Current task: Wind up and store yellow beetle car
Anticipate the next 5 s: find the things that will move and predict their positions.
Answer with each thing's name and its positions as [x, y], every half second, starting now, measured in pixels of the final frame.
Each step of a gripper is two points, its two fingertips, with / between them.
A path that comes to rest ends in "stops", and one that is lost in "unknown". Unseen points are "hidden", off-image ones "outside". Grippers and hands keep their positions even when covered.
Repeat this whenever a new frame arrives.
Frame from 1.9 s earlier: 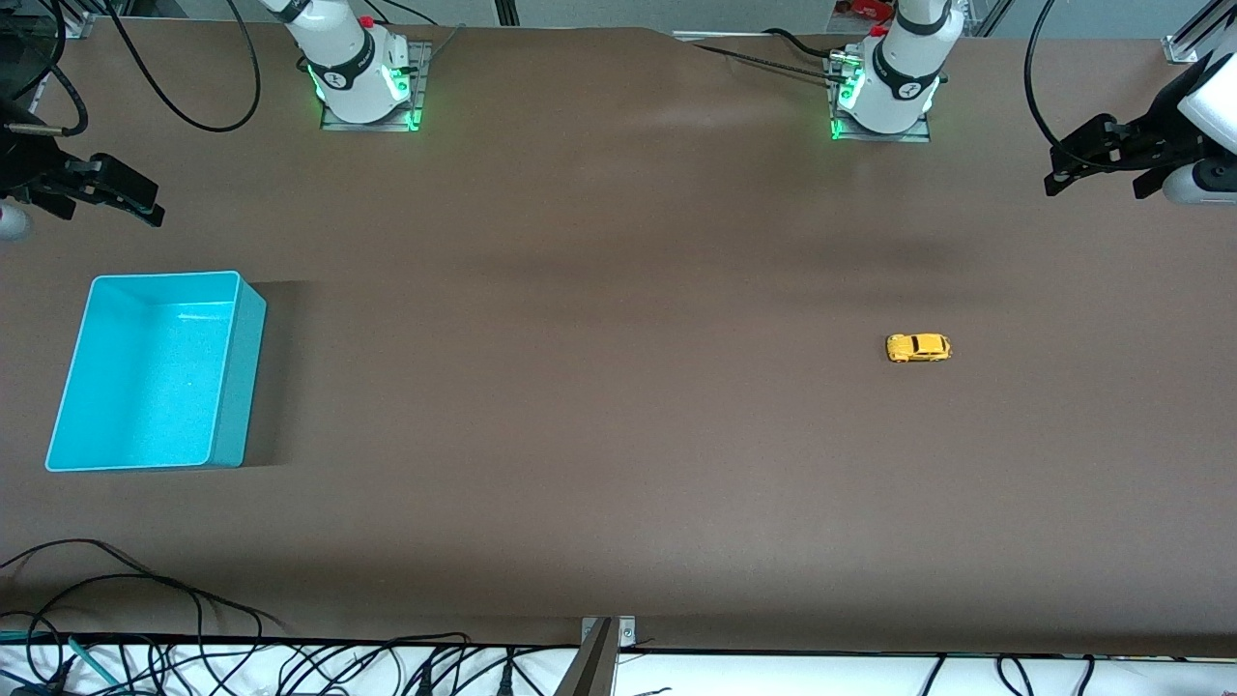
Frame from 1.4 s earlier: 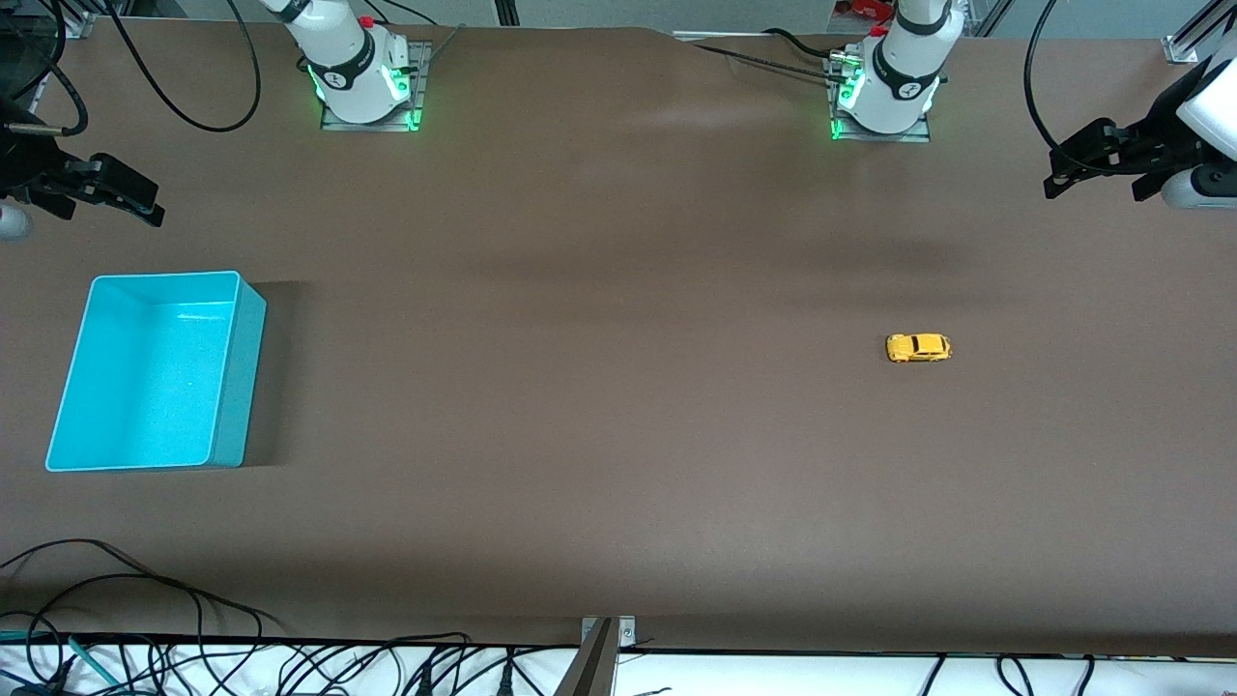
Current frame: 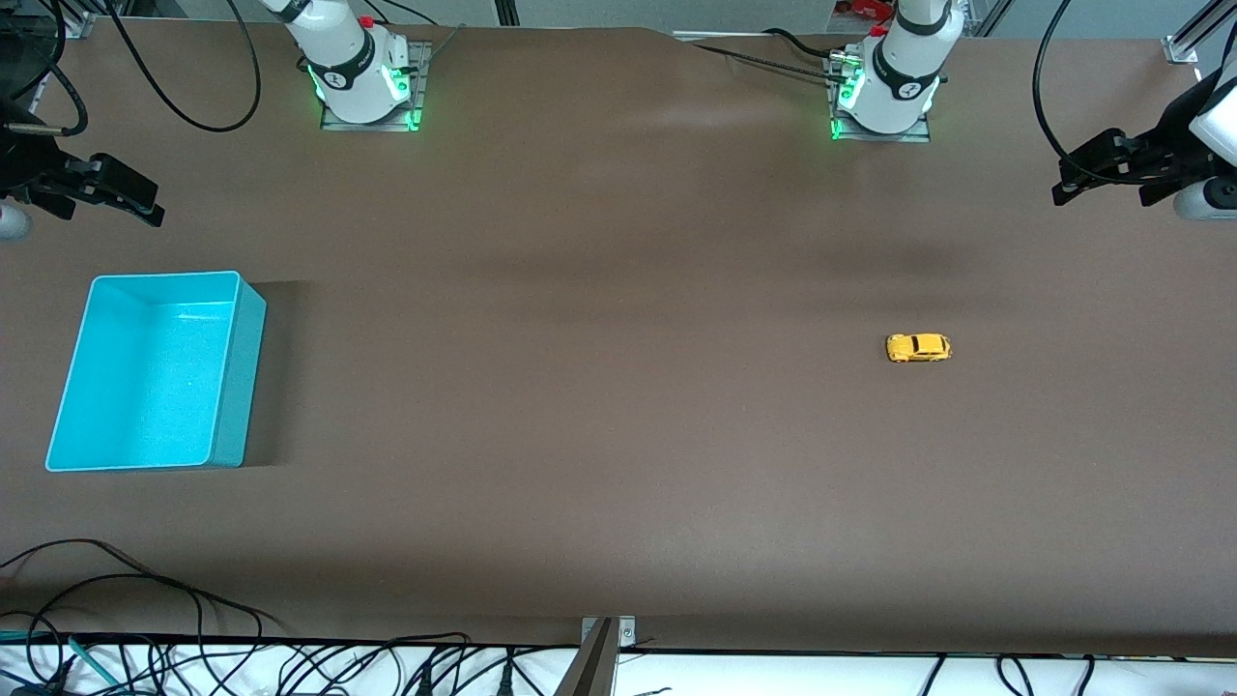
robot's left gripper: [1058, 195]/[1138, 196] [1058, 195]/[1138, 196] [1057, 196]/[1137, 197] [1047, 214]/[1123, 214] [979, 272]/[1042, 271] [937, 298]/[994, 299] [919, 290]/[966, 318] [922, 296]/[948, 341] [926, 313]/[935, 361] [924, 319]/[928, 364] [923, 333]/[924, 355]

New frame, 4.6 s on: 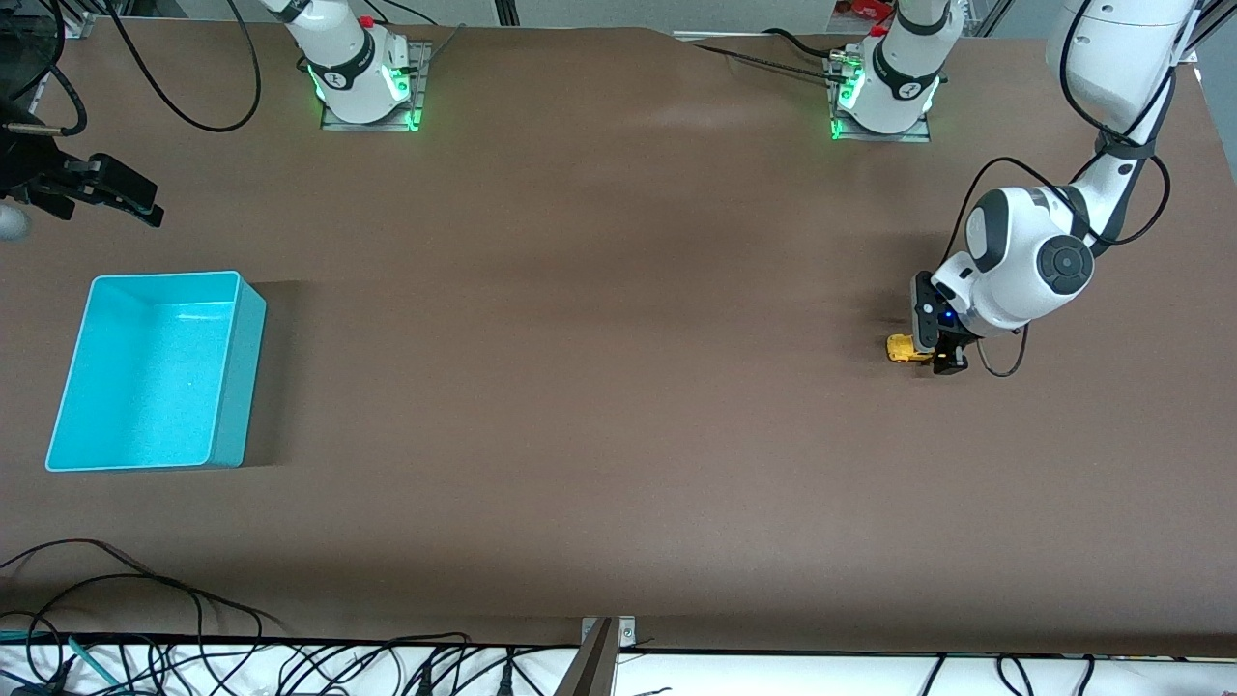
yellow toy car: [918, 348] [918, 345] [922, 344] [939, 344] [959, 346] [969, 349] [939, 352] [830, 352] [683, 353] [571, 354] [521, 354]
robot's left gripper: [924, 322]/[927, 363] [923, 333]/[924, 355] [926, 333]/[928, 355] [943, 333]/[945, 356] [966, 335]/[968, 357] [974, 335]/[977, 358] [980, 337]/[986, 380] [982, 336]/[988, 384] [986, 341]/[993, 389] [999, 342]/[1009, 391] [1034, 329]/[1049, 382]

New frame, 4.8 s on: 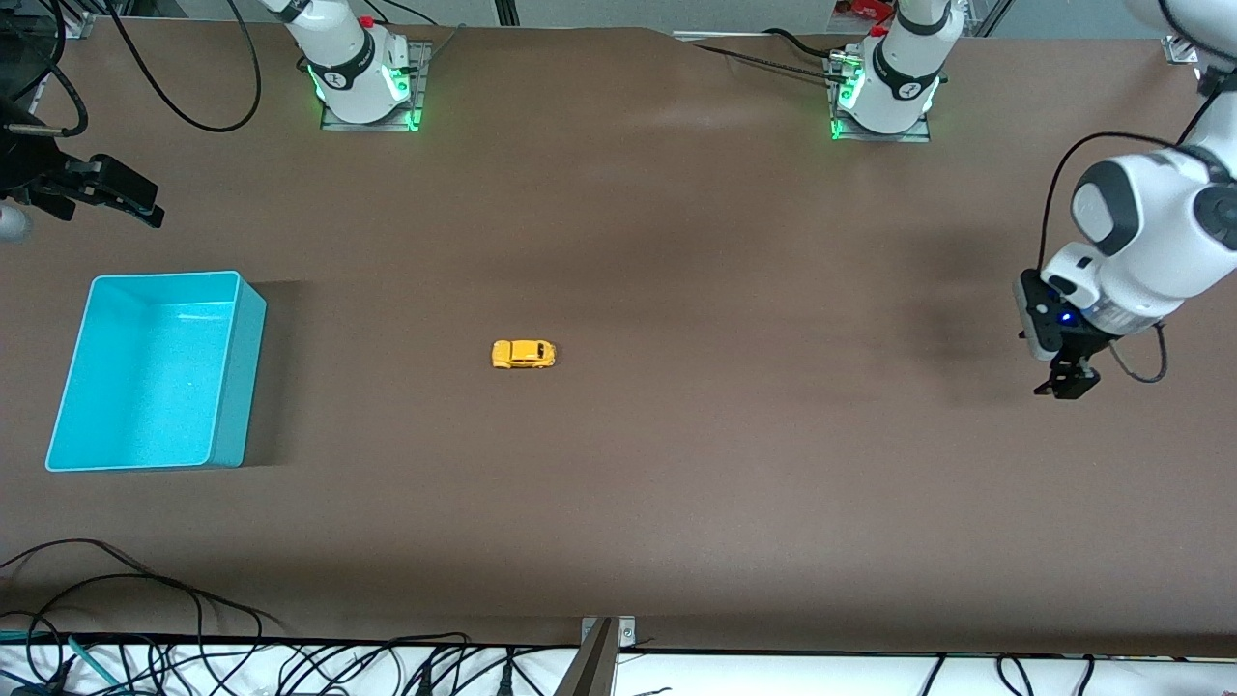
yellow toy car: [524, 354] [516, 354] [516, 354] [516, 354] [516, 354] [516, 354] [513, 356] [510, 357] [507, 359] [453, 373] [323, 391]
robot's left gripper: [1026, 339]/[1041, 391] [1044, 305]/[1061, 360] [1080, 218]/[1123, 279] [1065, 147]/[1145, 184] [1059, 148]/[1144, 172] [1059, 148]/[1144, 170] [1053, 148]/[1136, 169] stops
robot's right gripper: [74, 213]/[156, 219] [81, 218]/[162, 224] [210, 277]/[276, 300] [368, 293]/[407, 342] [484, 322]/[493, 377] [515, 328]/[518, 378] [514, 321]/[519, 369] [510, 336]/[511, 367] [508, 346]/[508, 369] [451, 357]/[451, 385] [320, 381]/[322, 412]

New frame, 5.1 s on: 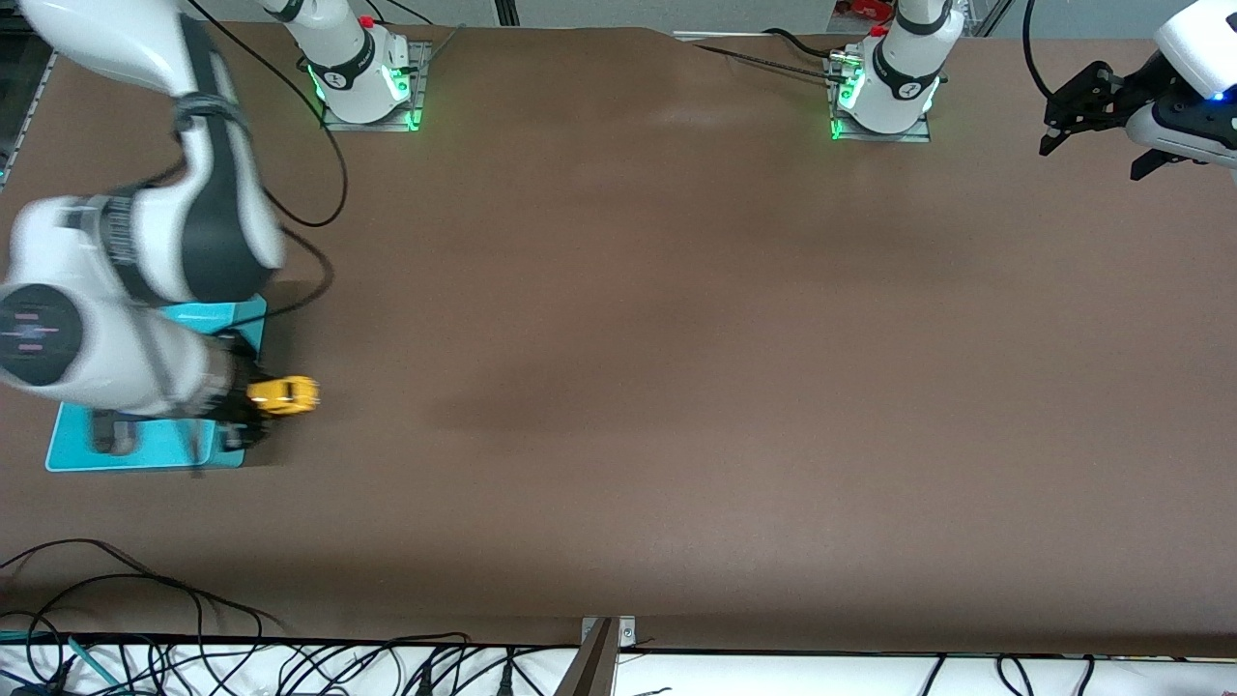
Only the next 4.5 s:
yellow toy car: [282, 396] [208, 365] [141, 335] [163, 322] [184, 330] [188, 333] stops
robot's right gripper: [269, 383]/[272, 415] [151, 337]/[169, 364] [127, 334]/[152, 350] [151, 321]/[174, 329] [174, 331]/[197, 337] [127, 335]/[177, 347] [74, 323]/[136, 334] [74, 294]/[145, 298] [102, 243]/[178, 241] [103, 237]/[182, 234]

